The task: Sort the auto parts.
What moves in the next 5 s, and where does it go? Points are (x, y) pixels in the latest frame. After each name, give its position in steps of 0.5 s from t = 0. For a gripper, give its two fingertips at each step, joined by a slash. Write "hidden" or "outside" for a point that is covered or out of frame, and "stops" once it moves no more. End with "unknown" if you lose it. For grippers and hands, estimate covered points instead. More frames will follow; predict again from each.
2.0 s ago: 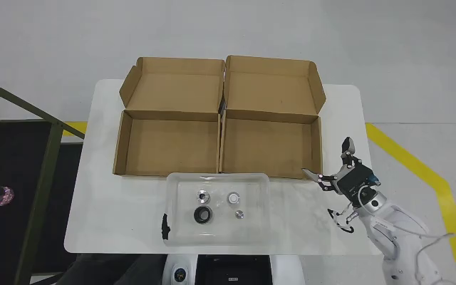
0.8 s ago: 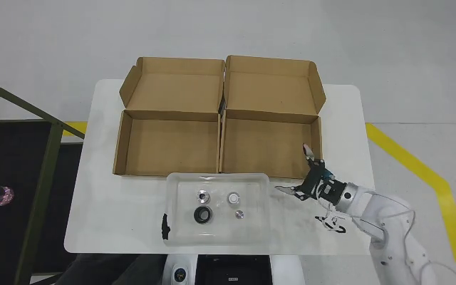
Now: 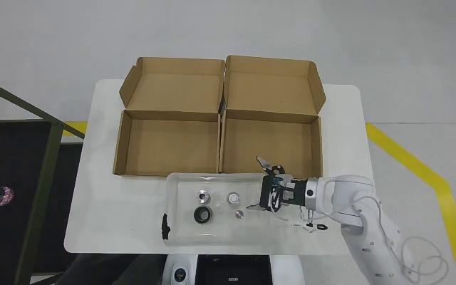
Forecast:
small white plastic bottle: (234, 199) (234, 199) (234, 199) (233, 199) (231, 201) (229, 195) (228, 190) (238, 168) (250, 146) (247, 129) (242, 124)
robot's right gripper: (248, 210)/(256, 160) (237, 229)/(236, 177) (236, 237)/(231, 186) (228, 219)/(227, 195) (225, 212)/(224, 198) (220, 212)/(218, 196) (217, 201)/(216, 183) (232, 174)/(234, 157) (246, 151)/(250, 135) (239, 133)/(244, 119) (235, 125)/(240, 113)

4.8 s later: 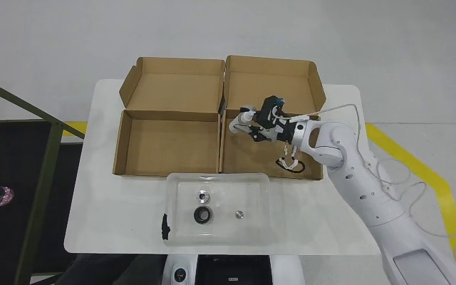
small silver metal nut: (239, 214) (239, 214) (239, 214) (239, 214) (239, 214) hidden hidden hidden (239, 214) (237, 213) (228, 208)
robot's right gripper: (235, 125)/(240, 113) (234, 127)/(239, 117) (231, 132)/(239, 115) (231, 138)/(245, 101) (233, 178)/(243, 130) (239, 216)/(241, 164) (239, 228)/(239, 179) (240, 231)/(238, 186) (239, 228)/(236, 196) (236, 217)/(235, 211) (229, 208)/(228, 202)

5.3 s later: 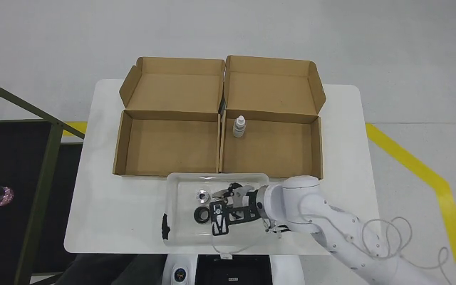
small silver metal nut: (219, 202) (206, 190) (212, 172) (227, 158) (238, 147) (244, 141) hidden hidden hidden hidden (252, 142)
robot's right gripper: (218, 203)/(217, 197) (204, 195)/(203, 188) (209, 174)/(209, 167) (220, 159)/(221, 152) (234, 147)/(235, 141) (241, 144)/(242, 138) (244, 145)/(244, 140) (248, 145)/(249, 140) (246, 149)/(249, 134) (250, 148)/(253, 129) (230, 172)/(231, 151)

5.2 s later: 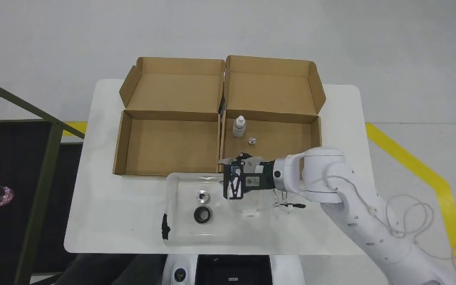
silver metal bushing: (203, 197) hidden hidden hidden (203, 197) (200, 198) (195, 199) (189, 200) (191, 187) (197, 167) (196, 149)
robot's right gripper: (221, 183)/(222, 161) (209, 203)/(207, 181) (208, 203)/(207, 183) (210, 203)/(209, 183) (206, 205)/(204, 185) (202, 208)/(199, 188) (197, 205)/(195, 191) (190, 209)/(187, 193) (189, 197)/(188, 180) (196, 175)/(197, 158) (192, 159)/(193, 142)

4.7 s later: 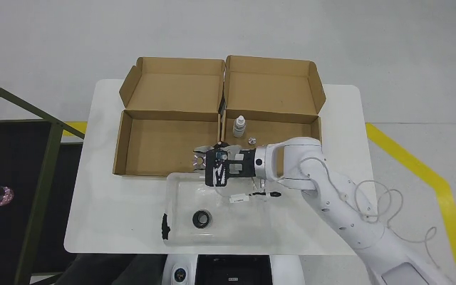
silver metal bushing: (199, 160) (194, 142) hidden hidden hidden hidden hidden (202, 134) stops
robot's right gripper: (196, 169)/(196, 152) (191, 152)/(193, 136) (190, 142)/(193, 128) (194, 136)/(197, 123) (197, 140)/(199, 127) (193, 141)/(196, 122) (180, 154)/(182, 132) (182, 190)/(180, 163) (187, 224)/(182, 196) (195, 235)/(189, 204) (201, 236)/(196, 205)

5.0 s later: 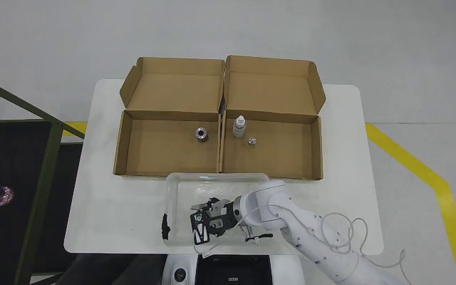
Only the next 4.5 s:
black bearing ring: (202, 219) (196, 218) (191, 217) (190, 212) (201, 206) (201, 206) (196, 202) (190, 198) (188, 189) (195, 166)
robot's right gripper: (201, 236)/(196, 205) (201, 232)/(196, 202) (193, 229)/(190, 208) (192, 224)/(189, 203) (201, 218)/(199, 194) (202, 230)/(198, 185) (195, 217)/(193, 198) (190, 214)/(187, 194) (184, 202)/(183, 180) (192, 175)/(193, 152)

